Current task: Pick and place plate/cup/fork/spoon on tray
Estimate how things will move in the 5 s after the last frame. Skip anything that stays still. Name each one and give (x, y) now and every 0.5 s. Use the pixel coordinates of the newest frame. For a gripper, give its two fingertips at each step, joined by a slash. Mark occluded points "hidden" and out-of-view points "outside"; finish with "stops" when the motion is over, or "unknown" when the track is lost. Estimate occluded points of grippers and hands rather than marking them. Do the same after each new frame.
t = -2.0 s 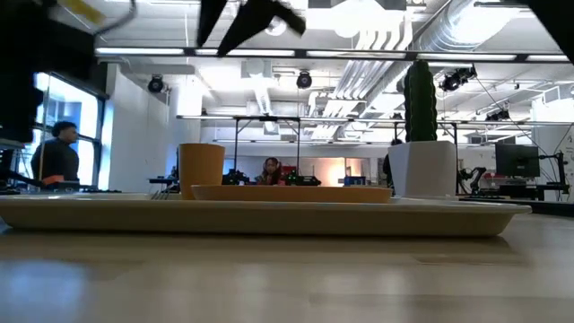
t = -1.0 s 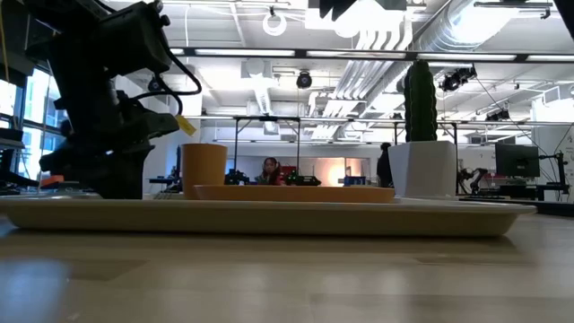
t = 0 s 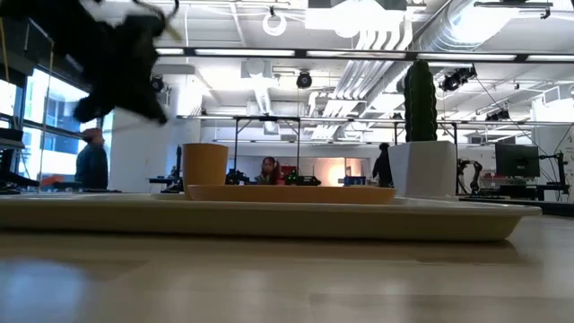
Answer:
metal fork with orange handle: (135, 122) (184, 48) hidden hidden (422, 120) (417, 163) hidden hidden hidden hidden hidden
orange plate: (291, 196) (291, 196) (291, 196) (291, 196) (291, 196) (291, 196) (291, 196) (291, 196) (291, 196) (283, 195) (275, 195)
robot's left gripper: (165, 126)/(165, 126) (203, 42)/(203, 42) (217, 17)/(217, 16) (223, 17)/(224, 15) (197, 72)/(200, 56) (159, 102)/(164, 87) (157, 102)/(163, 86) (153, 106)/(159, 90) (133, 119)/(141, 105) (102, 109)/(107, 93) outside
robot's right gripper: outside outside/(259, 5) outside/(244, 8) (242, 10)/(243, 12) (352, 39)/(352, 39) (384, 146)/(384, 146) (393, 198)/(393, 198) (387, 203)/(391, 207) (371, 199)/(379, 203) (357, 191)/(368, 197) (334, 137)/(346, 147)

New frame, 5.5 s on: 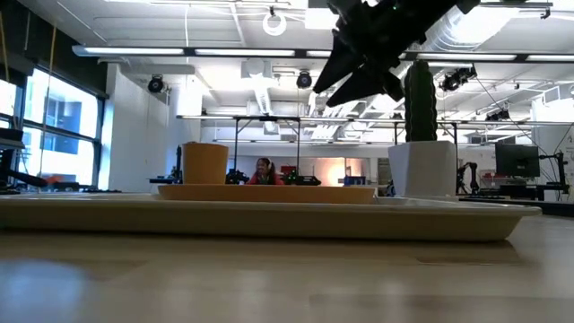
metal spoon with orange handle: hidden hidden hidden hidden hidden (268, 12) (276, 16) (308, 68) (396, 147) (398, 187) hidden
robot's left gripper: outside outside outside outside outside outside (281, 1)/(281, 2) (288, 23)/(288, 23) (240, 98)/(240, 98) (239, 110)/(239, 110) (237, 57)/(237, 57)
robot's right gripper: (312, 92)/(324, 105) (314, 76)/(326, 93) (303, 47)/(315, 71) outside outside/(278, 13) outside/(268, 28) (262, 28)/(268, 53) (281, 54)/(281, 55) (362, 118)/(362, 118) (367, 186)/(367, 186) (355, 190)/(357, 193)

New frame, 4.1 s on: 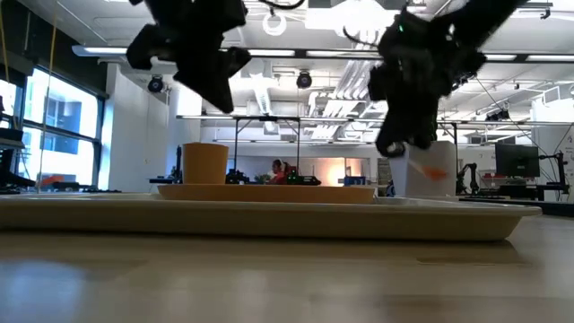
metal spoon with orange handle: (416, 163) (394, 193) hidden hidden hidden hidden hidden hidden hidden hidden hidden
robot's left gripper: (233, 111)/(232, 111) (243, 97)/(243, 97) (235, 51)/(235, 51) (223, 22)/(222, 21) (199, 2)/(199, 2) (176, 45)/(176, 45) (161, 62)/(161, 62) (158, 85)/(158, 85) stops
robot's right gripper: (374, 142)/(374, 142) (368, 193)/(368, 193) (354, 189)/(357, 194) (338, 108)/(344, 119) outside (429, 24)/(429, 24) (453, 32)/(453, 32) (455, 39)/(455, 39) (446, 72)/(446, 72) (446, 80)/(446, 80) (446, 80)/(446, 80)

